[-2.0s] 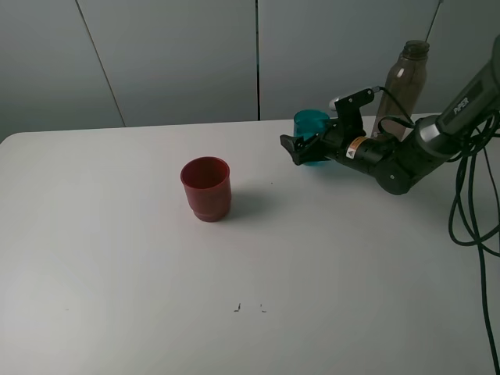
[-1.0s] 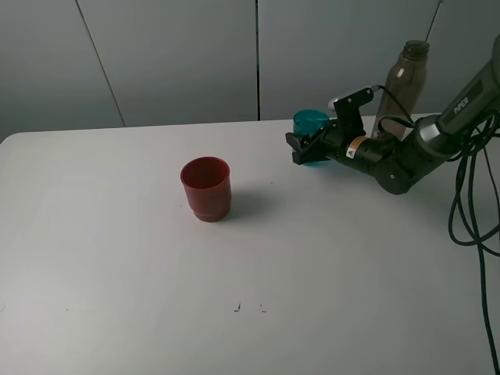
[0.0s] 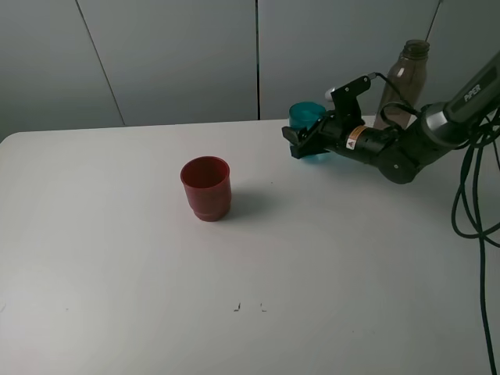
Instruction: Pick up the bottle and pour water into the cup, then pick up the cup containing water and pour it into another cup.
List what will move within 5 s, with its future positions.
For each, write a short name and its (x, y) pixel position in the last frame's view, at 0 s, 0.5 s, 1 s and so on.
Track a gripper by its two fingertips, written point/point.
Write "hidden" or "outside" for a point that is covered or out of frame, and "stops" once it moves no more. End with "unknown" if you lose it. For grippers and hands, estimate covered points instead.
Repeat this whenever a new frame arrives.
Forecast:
teal translucent cup: (308, 130) (300, 110) (272, 105) (250, 104) (232, 105) (225, 106) (222, 109) (220, 111) (217, 115) (214, 118) (214, 114)
black robot gripper: (284, 130)/(307, 118) (275, 114)/(300, 101) (248, 112)/(272, 96) (227, 114)/(249, 95) (208, 118)/(230, 95) (202, 123)/(224, 95) (201, 129)/(221, 95) (201, 134)/(218, 95) (201, 139)/(213, 96) (204, 143)/(204, 97) (205, 138)/(202, 92)

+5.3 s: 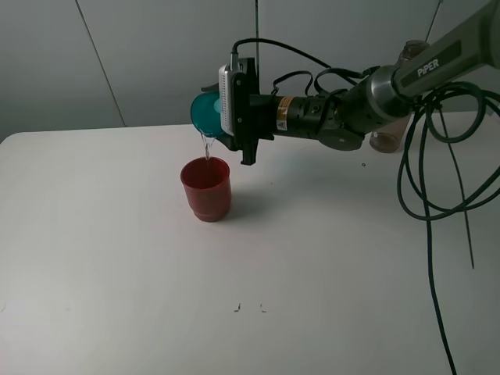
teal translucent cup: (214, 111) (213, 111) (213, 111) (210, 110) (208, 109) (207, 108) (216, 102) (233, 90) (264, 85) (288, 109) (293, 123)
black robot gripper: (205, 135)/(202, 89) (207, 135)/(200, 89) (210, 134)/(196, 90) (215, 129)/(191, 91) (218, 122)/(187, 93) (220, 116)/(185, 95) (220, 109)/(199, 90) (220, 96)/(226, 80) (239, 85)/(269, 76) (264, 106)/(295, 99) (270, 120)/(300, 112)

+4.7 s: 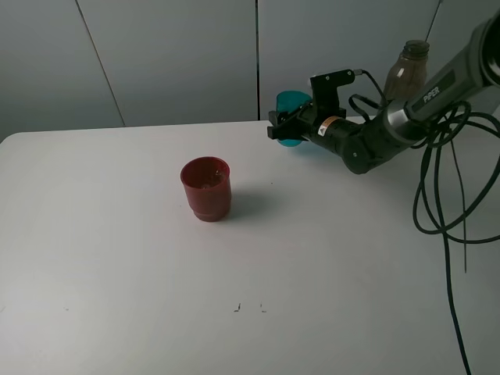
teal translucent cup: (293, 119) (293, 125) (293, 130) stops
black robot gripper: (270, 115)/(300, 108) (270, 122)/(299, 114) (270, 127)/(299, 118) (264, 131)/(303, 117) (268, 139)/(307, 121) (300, 137)/(336, 116) (345, 133)/(369, 107) outside outside outside outside

